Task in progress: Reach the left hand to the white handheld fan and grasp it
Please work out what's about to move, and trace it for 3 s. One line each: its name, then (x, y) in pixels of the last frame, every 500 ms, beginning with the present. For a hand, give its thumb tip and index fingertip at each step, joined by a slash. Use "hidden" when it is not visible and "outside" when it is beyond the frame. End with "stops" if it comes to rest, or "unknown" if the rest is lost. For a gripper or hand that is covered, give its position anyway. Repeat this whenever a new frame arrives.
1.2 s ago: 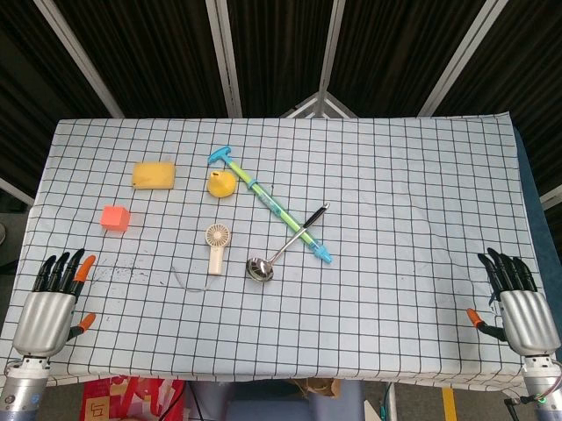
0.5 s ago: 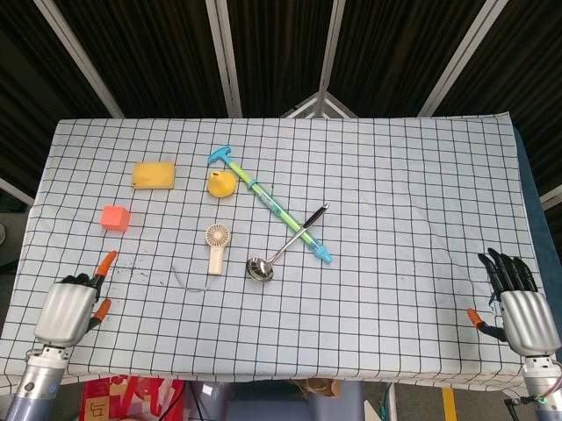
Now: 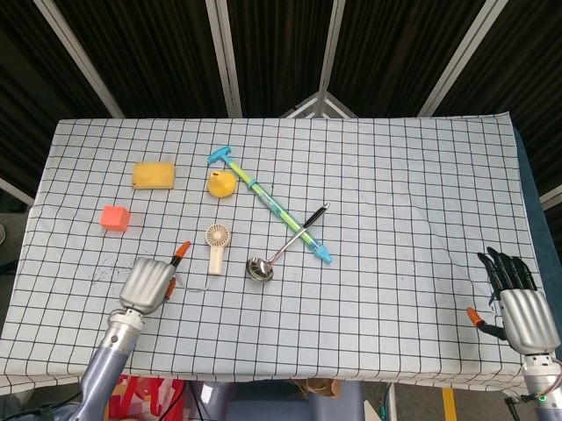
left robot hand: (174, 279)/(189, 242) (198, 276)/(211, 247) (203, 275)/(215, 247) (205, 277)/(217, 248) (206, 278)/(217, 248) (203, 277)/(213, 237) (198, 274)/(208, 224)

